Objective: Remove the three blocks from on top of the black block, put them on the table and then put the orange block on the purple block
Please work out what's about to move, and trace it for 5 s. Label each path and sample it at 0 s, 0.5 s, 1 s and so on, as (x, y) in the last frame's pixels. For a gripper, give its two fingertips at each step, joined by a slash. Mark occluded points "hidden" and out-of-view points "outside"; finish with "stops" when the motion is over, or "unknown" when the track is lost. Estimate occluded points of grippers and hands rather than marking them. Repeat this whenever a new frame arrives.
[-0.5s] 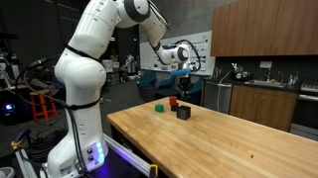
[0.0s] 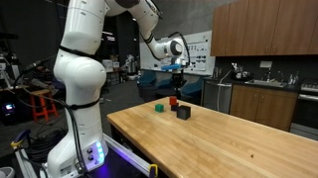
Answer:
gripper: (180, 94)/(180, 94) (161, 96)/(161, 96) (156, 100)/(156, 100) (160, 103)/(160, 103) (163, 103)/(163, 103) (167, 103)/(167, 103) (168, 103)/(168, 103) (167, 103)/(167, 103) (167, 102)/(167, 102) stops

